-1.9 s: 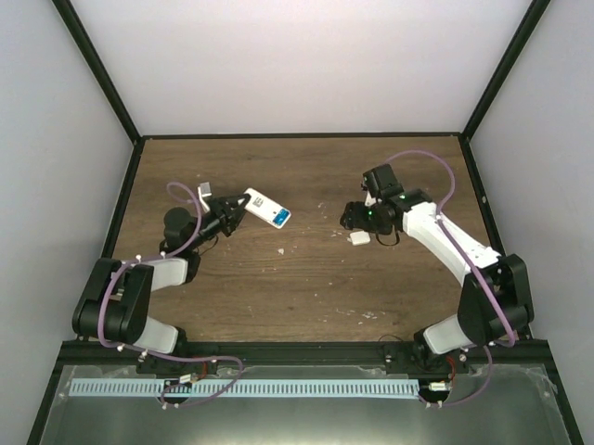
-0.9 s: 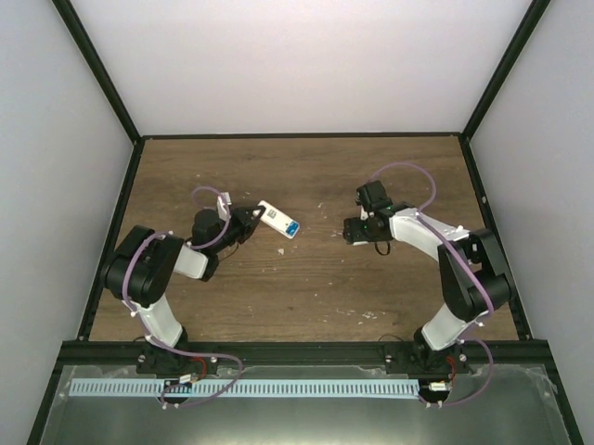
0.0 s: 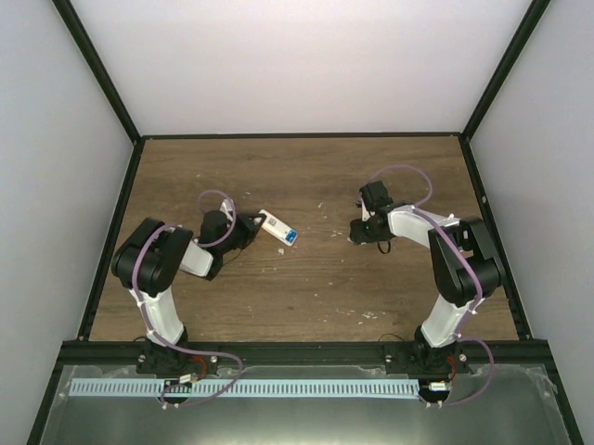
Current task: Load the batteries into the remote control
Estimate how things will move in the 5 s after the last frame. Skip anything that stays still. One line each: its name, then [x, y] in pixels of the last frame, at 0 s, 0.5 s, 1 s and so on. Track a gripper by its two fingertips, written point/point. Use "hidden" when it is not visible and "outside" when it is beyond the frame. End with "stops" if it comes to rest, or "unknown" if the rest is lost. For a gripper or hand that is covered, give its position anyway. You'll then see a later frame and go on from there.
white remote control: [278, 227] [282, 232] [289, 239] stops
white battery cover: [358, 238] [357, 238] [334, 241] [310, 247] [300, 248] [297, 253] stops
robot's left gripper: [263, 218]/[265, 216] [268, 221]/[270, 219] [276, 227]/[277, 225] stops
robot's right gripper: [354, 236]/[373, 234] [355, 237]/[370, 234] [329, 238]/[341, 233] [305, 245]/[315, 238] [293, 246]/[303, 239] [292, 254]/[300, 246] [294, 255]/[303, 246] [293, 255]/[302, 247] [290, 257]/[302, 247] [287, 258]/[301, 246] [285, 244]/[302, 230]

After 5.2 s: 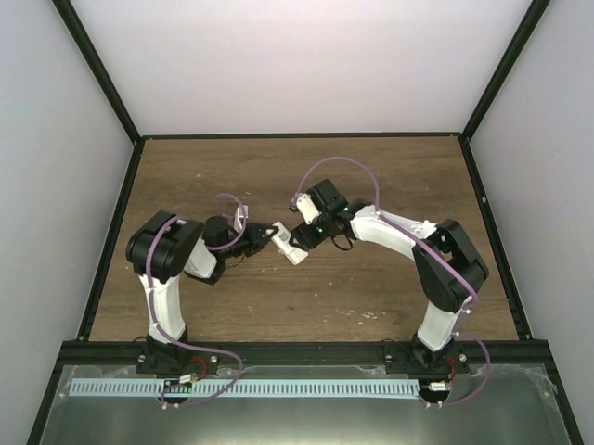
white remote control: [289, 243] [288, 242] [286, 241] [285, 240] [285, 238] [287, 237] [289, 230] [288, 225] [288, 222] [289, 219] [291, 216]
white battery cover: [297, 255] [296, 254] [295, 254] [294, 253] [294, 251] [297, 249] [299, 243] [299, 237] [299, 234] [301, 231] [304, 227]
robot's left gripper: [276, 230]/[277, 228] [276, 230]/[277, 228] [276, 229]/[277, 227] [274, 228]/[275, 226] [274, 226]/[275, 225] [275, 227]/[276, 225] [276, 214]/[276, 212] [274, 212]/[274, 210] [274, 212]/[274, 210] [275, 208]/[275, 205] [277, 205]/[277, 202]
robot's right gripper: [292, 241]/[307, 229] [299, 251]/[314, 239] [299, 251]/[314, 240] [297, 249]/[310, 240] [295, 245]/[307, 236] [297, 237]/[311, 228] [306, 223]/[320, 216] [312, 237]/[324, 232] [311, 242]/[323, 238] stops

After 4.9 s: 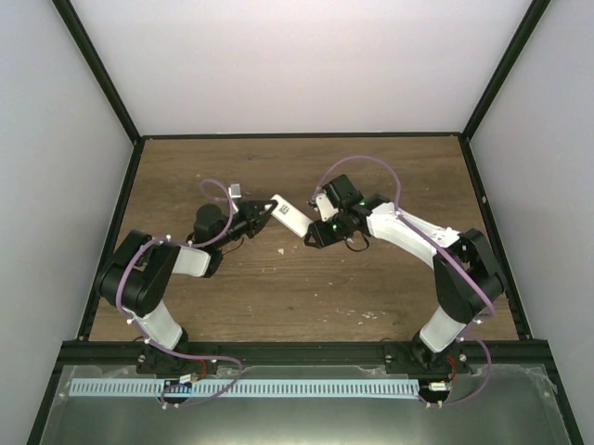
white remote control: [291, 216] [291, 215] [289, 222] [291, 226] [293, 231] [293, 231] [299, 230] [329, 229] [371, 233] [378, 238] [379, 240]
white battery cover: [303, 227] [304, 226] [299, 236] [298, 243] [299, 249] [299, 249] [304, 247] [315, 244] hidden hidden hidden
robot's left gripper: [277, 205]/[277, 203] [276, 203]/[276, 201] [274, 206]/[274, 204] [282, 209]/[281, 208] [284, 214]/[283, 213] [284, 213]/[283, 212] [282, 212]/[278, 206] [245, 195]/[257, 190] [222, 203]/[242, 198] stops
robot's right gripper: [307, 241]/[319, 236] [307, 237]/[325, 229] [306, 235]/[326, 222] [297, 242]/[311, 234] [295, 241]/[300, 239] [294, 240]/[296, 240] [295, 239]/[297, 238] [338, 239]/[342, 238] [378, 238]/[381, 237] [382, 244]/[387, 242] [364, 246]/[392, 236]

